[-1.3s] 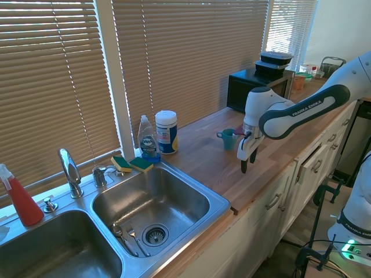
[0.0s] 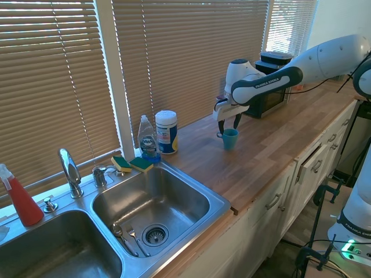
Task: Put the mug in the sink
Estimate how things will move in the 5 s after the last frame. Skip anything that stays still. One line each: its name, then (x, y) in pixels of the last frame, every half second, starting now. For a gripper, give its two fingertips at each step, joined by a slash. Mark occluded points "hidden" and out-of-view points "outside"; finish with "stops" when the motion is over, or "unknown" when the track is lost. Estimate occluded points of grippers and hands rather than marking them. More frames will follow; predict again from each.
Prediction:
teal mug: (229, 139) (229, 139) (229, 139) (229, 139) (230, 139) (229, 138) (214, 137) (182, 158) (160, 183) (156, 197) (156, 206)
gripper: (235, 128)/(223, 133) (229, 134)/(217, 139) (232, 139)/(220, 144) (232, 140)/(223, 144) (229, 141)/(225, 143) (225, 136)/(225, 136) (210, 132)/(210, 132) (175, 156)/(175, 156) (153, 185)/(153, 185) (150, 199)/(150, 199) (150, 207)/(150, 207)

